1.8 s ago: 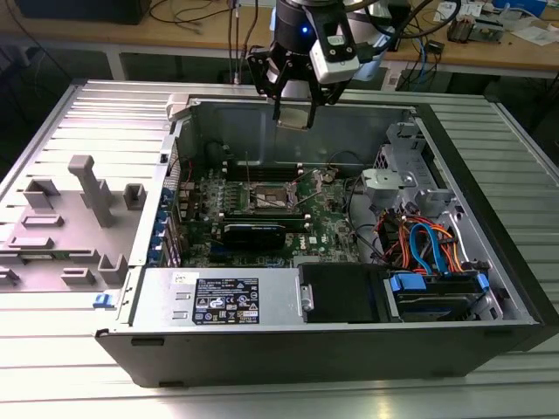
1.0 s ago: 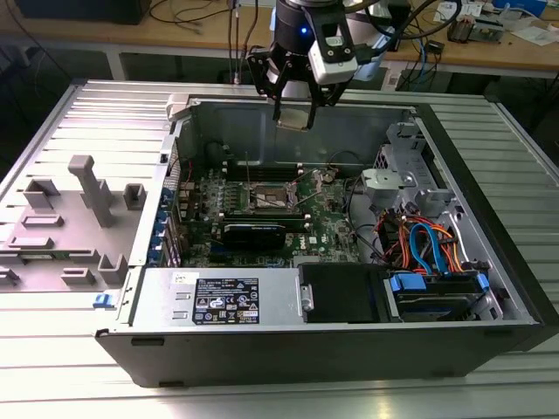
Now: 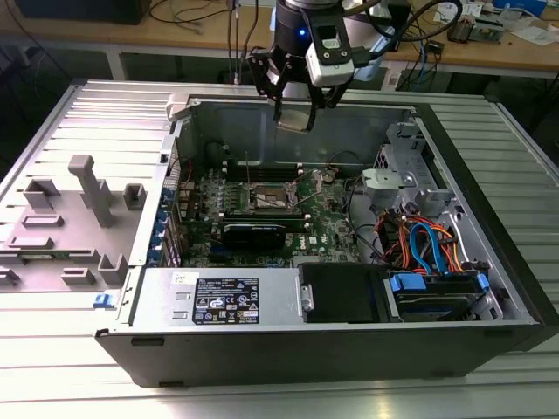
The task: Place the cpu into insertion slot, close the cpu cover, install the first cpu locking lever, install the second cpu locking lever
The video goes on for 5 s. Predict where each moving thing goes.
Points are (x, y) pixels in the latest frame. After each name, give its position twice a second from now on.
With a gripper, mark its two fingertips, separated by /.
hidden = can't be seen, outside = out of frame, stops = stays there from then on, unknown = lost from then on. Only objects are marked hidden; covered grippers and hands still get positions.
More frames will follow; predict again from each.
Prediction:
gripper: (309, 126)/(280, 120) (309, 128)/(281, 120) (310, 130)/(283, 120) (310, 130)/(284, 120) (310, 130)/(284, 120) (310, 130)/(284, 120) (310, 131)/(284, 120) (310, 132)/(285, 121) (310, 133)/(286, 121) stops

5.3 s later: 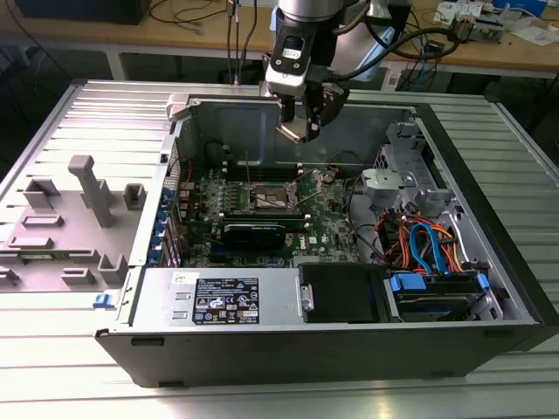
square silver CPU: (295, 129) (295, 132) (294, 135) (294, 138) (294, 141) stops
gripper: (310, 138)/(289, 124) (308, 142)/(289, 127) (307, 146)/(289, 131) (306, 150)/(289, 135) stops

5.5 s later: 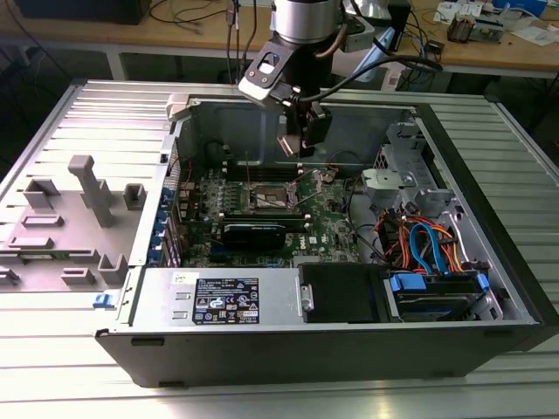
square silver CPU: (294, 145) (295, 146) (295, 146) (295, 147) (295, 148) (295, 148) (295, 148) (294, 151) (293, 154) stops
gripper: (305, 155)/(294, 138) (304, 156)/(295, 138) (303, 157)/(296, 139) (302, 159)/(296, 141) (301, 160)/(296, 141) (301, 160)/(296, 141) (301, 160)/(296, 141) (301, 161)/(296, 142) (298, 166)/(295, 147) (297, 170)/(294, 152) (297, 170)/(294, 152)

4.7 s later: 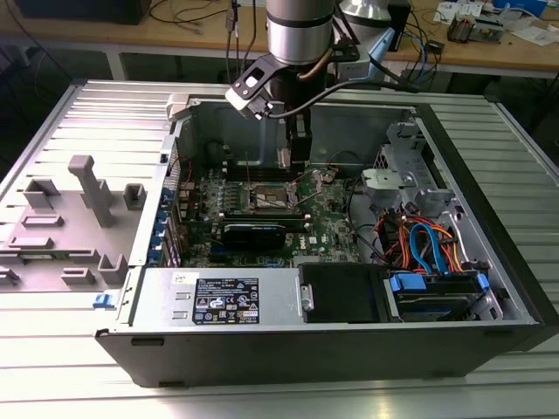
square silver CPU: (292, 158) (292, 158) (292, 158) (292, 159) (292, 160) (291, 161) (291, 162) (291, 162) (291, 163) (290, 164) (286, 170)
gripper: (297, 170)/(294, 152) (297, 170)/(294, 152) (297, 171)/(294, 152) (297, 171)/(294, 153) (296, 173)/(294, 154) (296, 174)/(294, 155) (296, 175)/(294, 156) (296, 175)/(294, 156) (296, 175)/(294, 156) (296, 175)/(293, 157) (290, 182)/(288, 163)

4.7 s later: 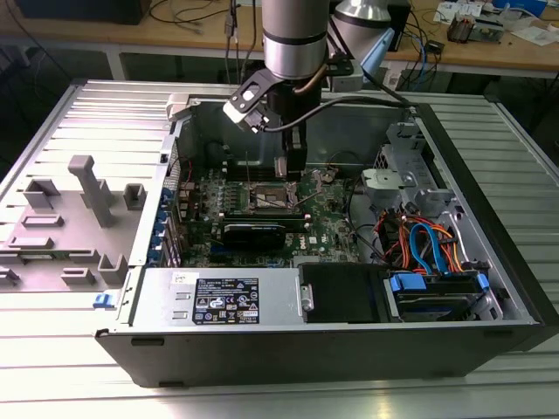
square silver CPU: (288, 167) (284, 172) (283, 175) (282, 177) (282, 177) (281, 178) (279, 180) (277, 180) (275, 182) (272, 184) (271, 189)
gripper: (293, 179)/(291, 160) (288, 185)/(286, 166) (287, 188)/(285, 170) (287, 189)/(285, 171) (287, 189)/(285, 171) (287, 189)/(285, 171) (285, 192)/(283, 174) (282, 193)/(280, 175) (279, 193)/(278, 176) (276, 196)/(275, 179) (274, 201)/(273, 183)

